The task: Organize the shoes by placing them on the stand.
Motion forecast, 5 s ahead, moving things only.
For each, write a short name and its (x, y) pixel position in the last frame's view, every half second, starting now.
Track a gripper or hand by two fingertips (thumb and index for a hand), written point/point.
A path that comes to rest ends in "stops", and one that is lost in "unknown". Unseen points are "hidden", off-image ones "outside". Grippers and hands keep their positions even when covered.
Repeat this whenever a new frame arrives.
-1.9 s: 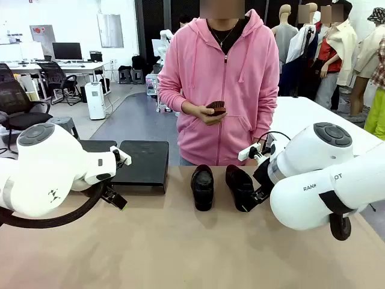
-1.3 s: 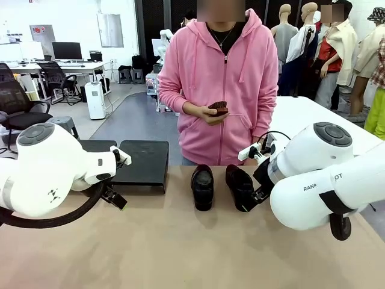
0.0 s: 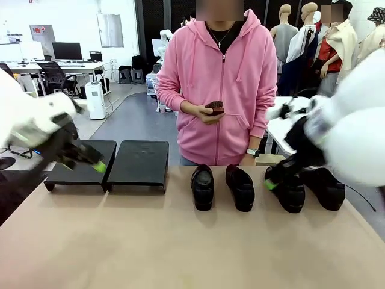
black loafer with reddish toe: (202, 187) (202, 179) (203, 171) (203, 163) (203, 155) (203, 146) (202, 135) (203, 129) (207, 126) (212, 124) (215, 123)
brown shoe brush: (214, 108) (209, 109) (204, 109) (199, 109) (195, 109) (190, 108) (187, 104) (188, 101) (197, 106) (202, 108) (205, 107)
hand on the left: (212, 111)/(225, 114) (207, 111)/(220, 114) (202, 111)/(215, 114) (197, 111)/(210, 114) (191, 111)/(204, 114) (186, 111)/(200, 113) (183, 106)/(196, 109) (184, 99)/(196, 106) (193, 104)/(207, 104) (198, 106)/(211, 102) (201, 105)/(215, 101)
hand on the right: (240, 167)/(245, 174) (234, 161)/(239, 170) (228, 155)/(233, 167) (222, 149)/(226, 163) (216, 143)/(220, 159) (211, 136)/(215, 155) (210, 124)/(214, 144) (211, 118)/(215, 139) (215, 115)/(218, 135) (221, 112)/(224, 134) (225, 111)/(228, 133)
robot's left gripper: (100, 169)/(75, 166) (10, 147)/outside (13, 149)/outside stops
robot's right gripper: (293, 173)/(269, 184) (331, 168)/(305, 177) (331, 168)/(305, 177) (331, 168)/(305, 177) (353, 165)/(326, 172) (357, 165)/(329, 169) (357, 165)/(329, 169) (361, 169)/(333, 170) (340, 162)/(314, 159) (326, 179)/(303, 176) (311, 185)/(290, 182)

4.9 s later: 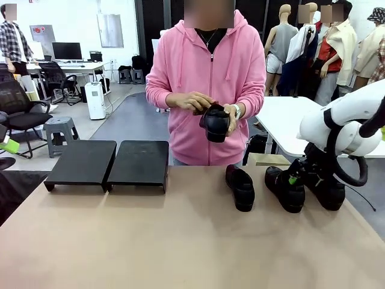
black loafer with reddish toe: (215, 123) (215, 121) (214, 120) (213, 121) (211, 121) (211, 121) (209, 126) (207, 143) (206, 163) (204, 183) hidden
black leather shoe: (286, 188) (286, 188) (286, 188) (289, 183) (306, 170) (354, 174) (357, 187) (355, 182) (354, 173) (353, 164) (295, 183)
brown shoe brush: (205, 107) (205, 107) (203, 105) (197, 99) (193, 95) (196, 95) (200, 97) (201, 98) (201, 98) stops
hand on the left: (202, 105)/(215, 101) (201, 104)/(214, 101) (199, 102)/(212, 100) (194, 95)/(206, 99) (191, 90)/(203, 99) (195, 91)/(205, 100) (199, 92)/(210, 101) (200, 94)/(210, 103) (200, 95)/(210, 104) (199, 96)/(210, 105) (196, 95)/(207, 104)
hand on the right: (225, 111)/(229, 133) (224, 109)/(228, 131) (223, 108)/(227, 130) (222, 107)/(227, 130) (221, 107)/(225, 130) (220, 108)/(223, 131) (219, 115)/(221, 136) (216, 124)/(218, 143) (213, 133)/(215, 149) (211, 142)/(211, 156) outside
robot's right gripper: (313, 184)/(291, 182) (308, 186)/(289, 184) (304, 189)/(294, 188) (301, 188)/(300, 188) (318, 171)/(317, 171) outside outside (317, 180)/(316, 180) (384, 165)/(384, 164) outside (271, 184)/(270, 183)

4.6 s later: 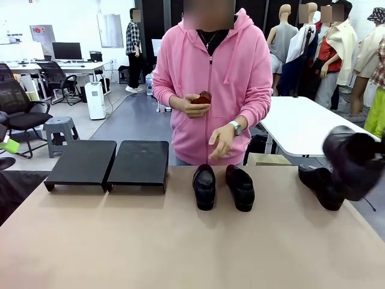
black loafer with reddish toe: (241, 187) hidden hidden hidden hidden (241, 187) (241, 187) (241, 187) (238, 175) (226, 136) (215, 119)
black leather shoe: (353, 162) (281, 189) (209, 215) (165, 230) (164, 234) stops
brown shoe brush: (201, 99) (197, 98) (194, 97) (192, 97) (196, 98) (200, 98) (204, 99) (209, 100) (210, 100) (205, 97) (197, 95)
hand on the left: (199, 96)/(210, 105) (196, 95)/(206, 104) (192, 94)/(203, 103) (190, 94)/(201, 102) (195, 95)/(205, 103) (199, 95)/(209, 104) (203, 96)/(214, 105) (208, 96)/(218, 106) (209, 96)/(220, 106) (203, 94)/(215, 102) (195, 92)/(206, 99)
hand on the right: (210, 143)/(211, 157) outside outside outside outside outside outside (248, 182)/(259, 200) (248, 170)/(255, 188) (235, 127)/(240, 147) (224, 109)/(227, 129)
robot's left gripper: (13, 149)/outside (13, 149)/outside (13, 149)/outside (13, 149)/outside (13, 149)/outside (13, 149)/outside (13, 149)/outside (13, 149)/outside (13, 149)/outside (14, 149)/outside (143, 161)/(112, 170)
robot's right gripper: (372, 168)/(370, 168) (249, 195)/(247, 195) (190, 233)/(189, 232) (175, 231)/(173, 231) (174, 218)/(160, 211) (278, 188)/(252, 173) outside outside stops

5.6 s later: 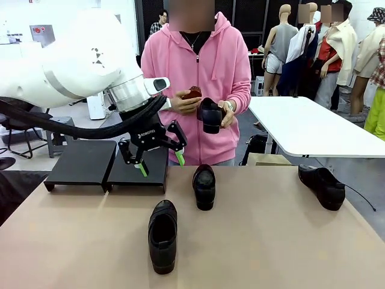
black loafer with reddish toe: (211, 115) (214, 116) (217, 117) (222, 119) (229, 120) (234, 119) (233, 116) stops
black leather shoe: (163, 237) (163, 237) (163, 237) (163, 237) (164, 236) (167, 233) (140, 213) (86, 179) (100, 176) (114, 147) (121, 140)
brown shoe brush: (192, 95) (196, 96) (200, 98) (209, 101) (220, 102) (224, 100) (226, 99) (224, 98) (222, 98) (225, 98) (226, 98)
hand on the left: (190, 92)/(202, 98) (195, 92)/(205, 98) (201, 92)/(208, 98) (209, 94)/(218, 98) (217, 96)/(230, 98) (221, 95)/(234, 96) (223, 93)/(236, 94) (221, 92)/(234, 93) (218, 92)/(231, 93) (221, 92)/(234, 93) (222, 92)/(236, 92)
hand on the right: (219, 105)/(223, 125) (222, 106)/(226, 127) (225, 107)/(230, 128) (231, 109)/(235, 130) (238, 110)/(242, 132) (243, 109)/(247, 132) (243, 106)/(246, 128) (243, 104)/(246, 127) stops
robot's left gripper: (182, 164)/(150, 174) (189, 191)/(160, 199) (197, 224)/(167, 229) (196, 236)/(166, 242) (190, 237)/(174, 240) (182, 234)/(181, 235) (162, 214)/(161, 214) (92, 180)/(91, 180) (105, 187)/(104, 187) (116, 148)/(115, 148) (128, 138)/(127, 138)

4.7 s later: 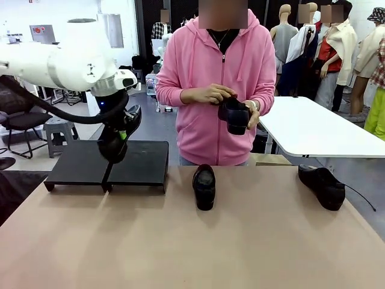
black loafer with reddish toe: (235, 115) (235, 114) (234, 114) (234, 113) (233, 113) (232, 113) (231, 112) (231, 112) (229, 112) stops
black leather shoe: (119, 135) (122, 144) (126, 152) (128, 158) stops
brown shoe brush: (226, 98) (226, 97) (227, 97) (226, 96) (225, 96) (225, 96) (219, 95) (216, 95) stops
hand on the left: (223, 92)/(236, 93) (222, 92)/(236, 92) (222, 91)/(235, 92) (222, 91)/(235, 91) (220, 90)/(233, 91) (219, 90)/(232, 90) (214, 89)/(227, 90) (210, 89)/(223, 90) stops
hand on the right: (244, 104)/(249, 127) (244, 104)/(248, 127) (243, 103)/(248, 126) (243, 103)/(247, 126) (242, 102)/(247, 125) (242, 102)/(246, 125) (241, 102)/(245, 125) (240, 102)/(245, 124) (239, 102)/(244, 124) stops
robot's left gripper: (124, 138)/(123, 138) (130, 146)/(129, 146) (132, 153)/(129, 153) (140, 144)/(126, 142) (137, 143)/(114, 146) (69, 141)/(56, 160) (66, 140)/(54, 162) stops
robot's right gripper: outside outside outside outside outside outside outside outside outside (353, 151)/(327, 142) (350, 151)/(324, 142)

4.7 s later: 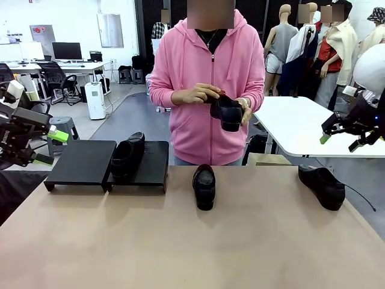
black loafer with reddish toe: (227, 112) (226, 112) (224, 111) (224, 110) (224, 108) (224, 108) (223, 107) (224, 108) (225, 108) (230, 111) (236, 139)
black leather shoe: (323, 187) (323, 187) (323, 187) (323, 187) (323, 187) (323, 187) (322, 187) (324, 185) (338, 175) (354, 179) (335, 189)
brown shoe brush: (214, 96) (213, 96) (211, 95) (211, 94) (211, 93) (210, 93) (203, 90) (202, 89) (203, 89) (208, 89) (214, 91)
hand on the left: (208, 90)/(221, 91) (207, 89)/(219, 90) (205, 89)/(218, 90) (205, 88)/(217, 89) (205, 87)/(217, 89) (204, 87)/(217, 88) (197, 82)/(207, 85) (198, 81)/(208, 86) (199, 82)/(209, 87) (204, 83)/(214, 88) (210, 84)/(219, 90)
hand on the right: (238, 102)/(242, 123) (236, 101)/(241, 123) (235, 101)/(239, 122) (234, 99)/(239, 121) (235, 98)/(239, 120) (235, 96)/(239, 119) (234, 96)/(238, 119) (235, 98)/(240, 120) (237, 98)/(241, 120) (241, 100)/(245, 123) (246, 131)/(250, 152)
robot's right gripper: (348, 151)/(323, 143) (348, 154)/(322, 145) (334, 173)/(312, 165) (333, 179)/(311, 171) (322, 182)/(300, 174) (323, 186)/(302, 179) (316, 185)/(306, 182) (314, 183)/(313, 182) (324, 169)/(323, 169) (361, 181)/(360, 181) (346, 186)/(345, 186)

